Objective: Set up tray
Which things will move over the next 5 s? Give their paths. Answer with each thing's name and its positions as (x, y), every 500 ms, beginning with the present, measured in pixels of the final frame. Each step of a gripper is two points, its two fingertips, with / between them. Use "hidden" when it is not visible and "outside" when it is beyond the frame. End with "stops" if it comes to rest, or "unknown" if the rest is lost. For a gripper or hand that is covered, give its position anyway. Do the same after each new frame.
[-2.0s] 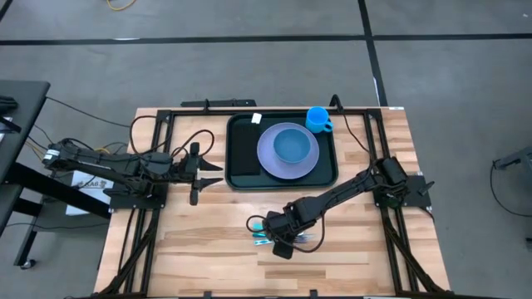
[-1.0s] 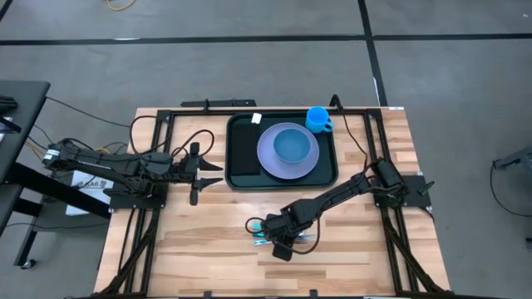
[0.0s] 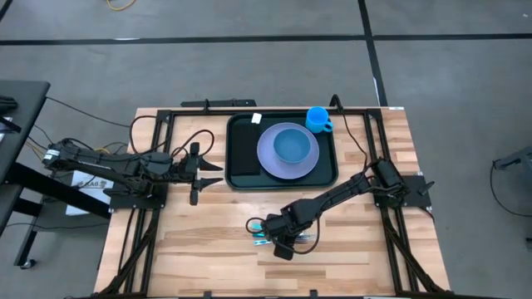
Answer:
spoon with turquoise handle: (279, 230) (279, 230) (279, 230) (279, 228) (279, 227) (279, 226) (279, 226) (279, 226) (281, 220) (282, 215) (283, 215)
robot's right gripper: (284, 241)/(285, 236) (283, 239)/(284, 234) (285, 239)/(287, 235) (285, 239)/(286, 236) (286, 238)/(286, 238) (286, 237)/(286, 237) (286, 234)/(286, 234) (286, 234)/(286, 234) (284, 228)/(284, 228) (283, 224)/(283, 224) (282, 232)/(282, 230)

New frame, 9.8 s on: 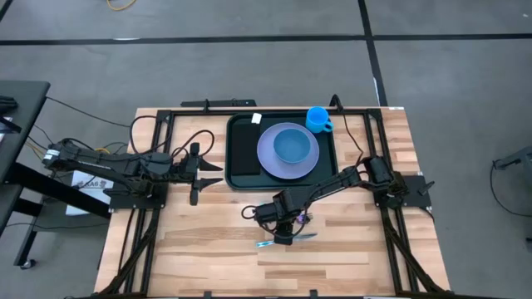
iridescent fork with teal handle: (283, 219) (283, 219) (283, 219) (283, 220) (283, 220) (281, 218) (279, 215) (278, 208) (278, 202) stops
robot's left gripper: (224, 170)/(224, 179) (224, 170)/(224, 179) (224, 171)/(224, 179) (224, 171)/(224, 179) (224, 171)/(224, 179) (228, 182)/(227, 190) (238, 194)/(236, 202) (240, 200)/(237, 208) (256, 203)/(254, 210) (261, 205)/(260, 213) (260, 200)/(260, 206)
robot's right gripper: (284, 226)/(284, 219) (282, 225)/(283, 218) (286, 226)/(287, 219) (286, 221)/(286, 221) (285, 221)/(285, 221) (281, 218)/(281, 217) (278, 216)/(278, 216) (282, 200)/(282, 200) (279, 194)/(279, 194) stops

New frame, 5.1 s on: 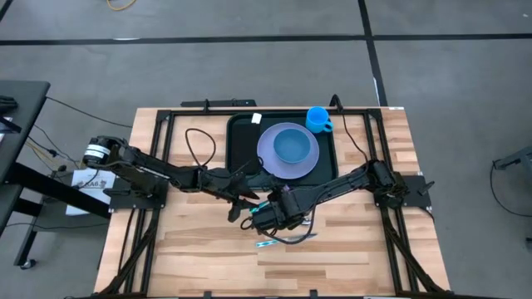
iridescent fork with teal handle: (276, 200) (275, 199) (275, 198) (274, 196) (272, 189) (268, 178) (251, 157) (239, 140) (246, 141) (247, 142) (248, 145)
robot's left gripper: (260, 199)/(260, 206) (259, 204)/(258, 208) (258, 204)/(258, 204) (259, 205)/(259, 205) (255, 197)/(255, 197) (255, 184)/(255, 184) (250, 159)/(250, 159) (239, 153)/(239, 153) (247, 153)/(247, 153) (247, 154)/(247, 154) (249, 160)/(249, 160)
robot's right gripper: (276, 195)/(276, 195) (274, 195)/(273, 195) (272, 195)/(272, 195) (270, 197)/(268, 194) (270, 206)/(265, 198) (283, 208)/(280, 199) (296, 191)/(296, 183) (296, 175)/(300, 167) stops

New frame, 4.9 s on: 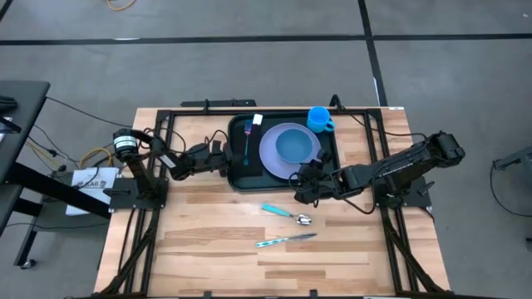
robot's right gripper: (296, 172)/(300, 165) (296, 172)/(300, 165) (296, 172)/(300, 165) (296, 172)/(299, 165) (296, 180)/(300, 172) (315, 193)/(314, 185) (316, 194)/(315, 187) stops

